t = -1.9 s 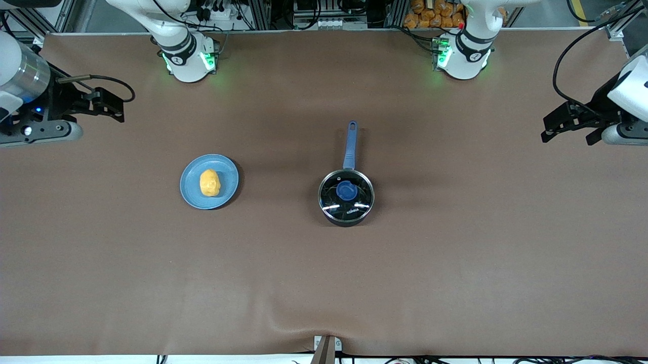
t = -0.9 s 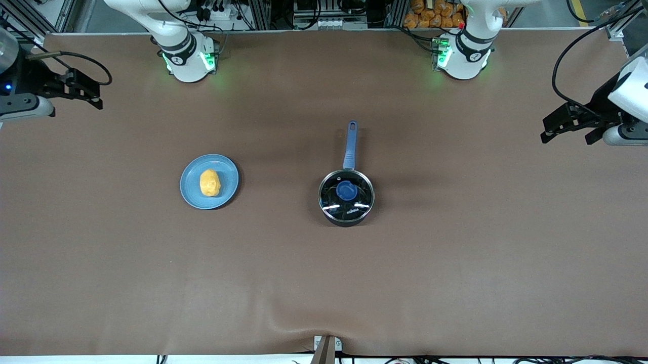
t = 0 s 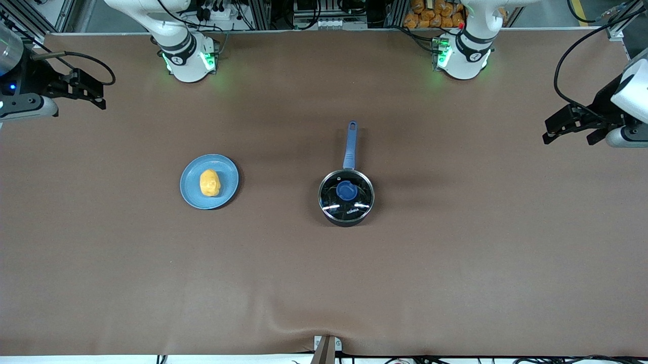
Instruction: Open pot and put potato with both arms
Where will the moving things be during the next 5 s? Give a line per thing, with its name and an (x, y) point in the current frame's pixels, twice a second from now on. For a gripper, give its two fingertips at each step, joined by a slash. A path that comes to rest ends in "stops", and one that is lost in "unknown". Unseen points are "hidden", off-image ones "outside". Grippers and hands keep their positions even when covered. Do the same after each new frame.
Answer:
glass lid with blue knob: (346, 195) (346, 195) (346, 195) (346, 195) (346, 195) (346, 195) (346, 195) (346, 195) (348, 196) (352, 199) (373, 205)
robot's left gripper: (547, 141)/(588, 141) (545, 141)/(586, 141) (464, 145)/(501, 143) (379, 162)/(412, 158) (343, 178)/(374, 173) (333, 182)/(361, 177) (334, 185)/(362, 180) (335, 192)/(363, 188) (335, 193)/(361, 188) (342, 195)/(355, 192) (362, 205)/(376, 201)
robot's right gripper: (59, 112)/(103, 105) (60, 112)/(103, 105) (59, 112)/(103, 105) (59, 110)/(102, 104) (60, 110)/(103, 103) (61, 109)/(104, 103) (57, 110)/(101, 103) (61, 119)/(104, 112) (76, 138)/(116, 131) (85, 153)/(124, 145) (104, 147)/(142, 143)

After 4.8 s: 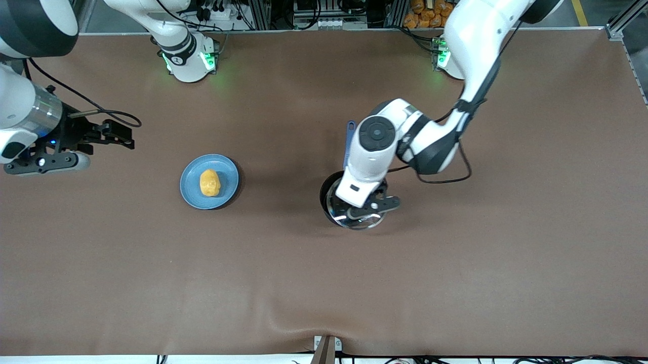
glass lid with blue knob: (356, 203) (404, 208) (427, 207) (450, 205) (467, 205) (466, 210) stops
yellow potato: (210, 183) (210, 183) (210, 183) (210, 183) (210, 183) (210, 183) (214, 185) (249, 190) (283, 195) (313, 196) (338, 193)
robot's left gripper: (349, 201)/(362, 198) (396, 208)/(410, 204) (447, 198)/(460, 196) (459, 200)/(472, 199) (463, 205)/(475, 204) (459, 209)/(474, 208) (458, 211)/(478, 210) (465, 212)/(494, 209) (495, 173)/(532, 168) (528, 150)/(568, 144) (525, 151)/(565, 145)
robot's right gripper: (93, 150)/(131, 145) (141, 158)/(175, 155) (173, 170)/(203, 168) (182, 178)/(210, 176) (189, 184)/(215, 182) (194, 183)/(217, 182) (201, 182)/(217, 181) (196, 188)/(214, 187) (256, 188)/(276, 189) (318, 190)/(339, 189) (337, 187)/(355, 186)

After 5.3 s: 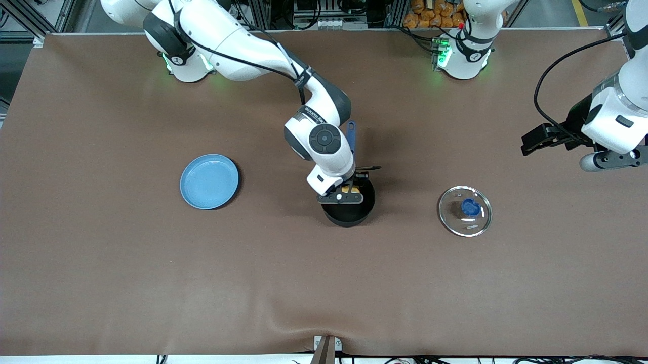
robot's left gripper: (525, 152)/(565, 146) (535, 143)/(575, 138) (527, 121)/(568, 121) (524, 123)/(563, 123) (517, 129)/(556, 130) (519, 135)/(558, 135) stops
robot's right gripper: (340, 188)/(358, 187) (342, 190)/(359, 189) (339, 190)/(363, 189) (340, 190)/(368, 189) (298, 194)/(330, 197) (210, 189)/(244, 198) (150, 166)/(189, 174) (77, 141)/(123, 137) (49, 113)/(94, 111) (24, 109)/(68, 108) (30, 111)/(74, 110)

